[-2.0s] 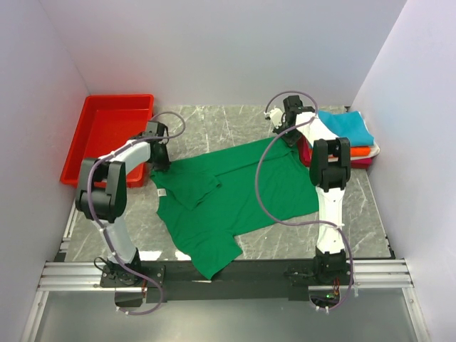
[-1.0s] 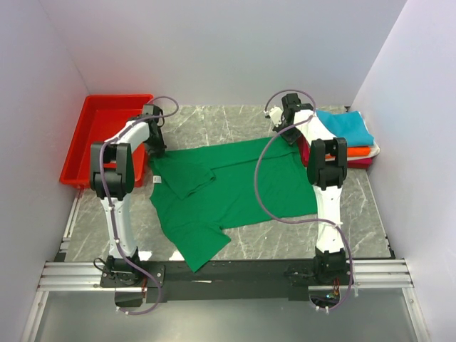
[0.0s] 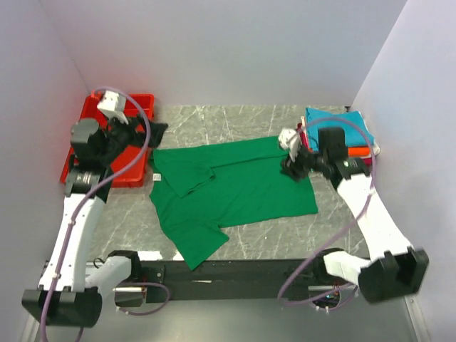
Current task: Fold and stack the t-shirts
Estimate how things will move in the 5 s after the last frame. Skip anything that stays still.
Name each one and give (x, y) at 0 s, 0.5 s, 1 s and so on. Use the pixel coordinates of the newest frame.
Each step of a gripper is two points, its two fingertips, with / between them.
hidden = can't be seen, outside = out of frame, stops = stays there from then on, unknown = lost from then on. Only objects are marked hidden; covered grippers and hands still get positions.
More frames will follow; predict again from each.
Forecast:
robot's left gripper: (144, 120)/(167, 124) (185, 179)/(198, 203) (183, 199)/(192, 226) (193, 190)/(205, 214) (186, 221)/(204, 229) (175, 247)/(195, 247) (177, 255)/(197, 255) (177, 258)/(197, 258) (178, 259)/(198, 259) (180, 263)/(197, 262) (183, 271)/(196, 271)
robot's right gripper: (280, 172)/(285, 159) (277, 201)/(283, 180) (276, 203)/(282, 182) stops

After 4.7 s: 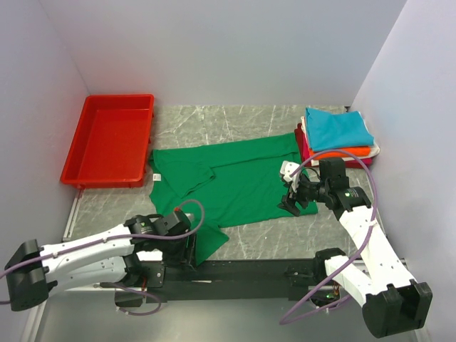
green t-shirt: (227, 190) (227, 190) (227, 190) (227, 190) (227, 190) (227, 189) (227, 189) (227, 187) (227, 187) (227, 183) (228, 179)
robot's left gripper: (182, 268)/(197, 268) (185, 270)/(197, 270) (187, 270)/(194, 271) (187, 270)/(195, 272) (190, 271)/(192, 271) (198, 262)/(198, 262) (199, 254)/(199, 254) (197, 247)/(197, 247) (196, 244)/(196, 244) (194, 227)/(194, 227) (188, 209)/(188, 209)
robot's right gripper: (277, 205)/(283, 185) (277, 205)/(283, 185) (277, 205)/(283, 186) (277, 206)/(283, 186) (277, 207)/(283, 187) (278, 207)/(283, 187) (300, 208)/(302, 190) (317, 214)/(315, 202) (315, 211)/(315, 206) (313, 195)/(313, 195) (311, 184)/(311, 184)

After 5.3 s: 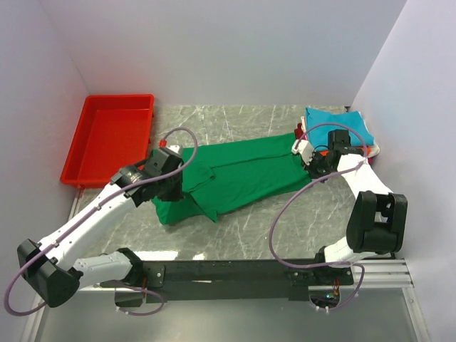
robot's left gripper: (182, 196)/(182, 196) (180, 178)/(180, 178) (180, 165)/(180, 165) (182, 161)/(182, 161) (182, 157)/(182, 157) (180, 156)/(180, 156) (180, 153)/(180, 153) (183, 147)/(183, 147) (173, 143)/(187, 141) (143, 163)/(165, 160) (133, 167)/(156, 162)
robot's right gripper: (311, 176)/(311, 176) (309, 177)/(309, 177) (309, 173)/(309, 173) (307, 171)/(307, 171) (306, 169)/(306, 169) (306, 167)/(306, 167) (303, 169)/(308, 165) (303, 167)/(311, 160) (286, 171)/(292, 162) (214, 180)/(215, 166) (195, 179)/(197, 167)

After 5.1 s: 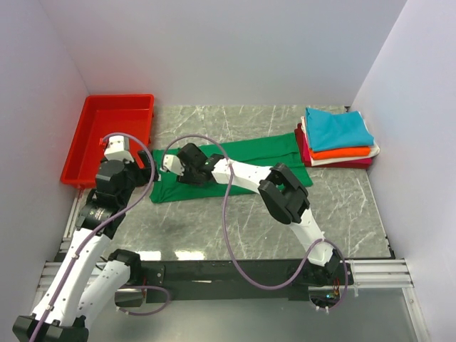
green t-shirt: (231, 170) (231, 170) (231, 170) (231, 170) (231, 170) (231, 170) (231, 170) (232, 172) (240, 187) (239, 188) (236, 182)
robot's left gripper: (133, 166)/(155, 161) (133, 166)/(155, 162) (134, 166)/(156, 162) (135, 167)/(157, 163) (152, 174)/(171, 167) (163, 201)/(174, 187) (158, 205)/(165, 194) (158, 195)/(159, 193) (169, 165)/(169, 165) (181, 132)/(182, 132) (158, 121)/(170, 116)
robot's right gripper: (196, 179)/(198, 167) (198, 172)/(199, 171) (212, 157)/(218, 149) (221, 165)/(226, 154) (253, 202)/(250, 187) (266, 194)/(265, 180) (272, 193)/(271, 180) (273, 188)/(273, 188) (261, 227)/(261, 227) (247, 213)/(247, 205) (243, 148)/(249, 144)

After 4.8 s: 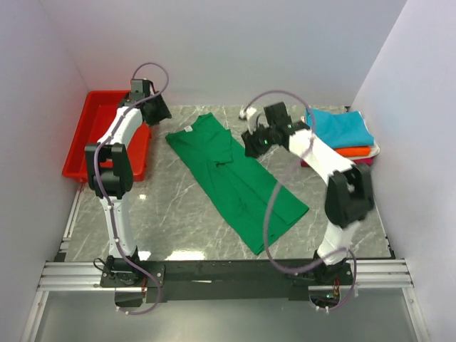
green t-shirt: (236, 182) (236, 182) (236, 182) (237, 182) (249, 184) (259, 186) stops
robot's left gripper: (160, 123)/(172, 117) (154, 122)/(168, 117) (159, 157)/(172, 152) (161, 172)/(173, 167) (173, 184)/(185, 179) (188, 190)/(200, 187) (172, 180)/(191, 178) (168, 182)/(187, 180) stops
robot's right gripper: (246, 156)/(251, 149) (243, 150)/(250, 148) (242, 151)/(248, 149) (245, 152)/(245, 152) (265, 155)/(265, 155) (284, 159)/(286, 158) (276, 166)/(278, 164) (251, 207)/(253, 203) (248, 216)/(250, 212) stops

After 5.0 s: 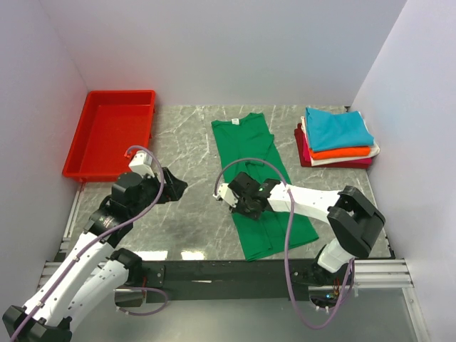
robot's left gripper: (167, 185)/(186, 183) (179, 190)/(195, 187) (216, 209)/(228, 205) (220, 207)/(233, 204) (214, 204)/(228, 201) (212, 202)/(226, 199) (209, 202)/(224, 200) (207, 199)/(222, 196) (205, 197)/(220, 194) (203, 194)/(220, 194) (240, 213)/(246, 234)
robot's right gripper: (249, 216)/(251, 212) (245, 206)/(247, 202) (275, 142)/(278, 140) (268, 142)/(273, 142) (271, 132)/(276, 133) (271, 134)/(276, 135) (272, 133)/(274, 134) (272, 134)/(272, 134) (262, 138)/(262, 138) (242, 145)/(246, 144) (273, 191)/(274, 173)

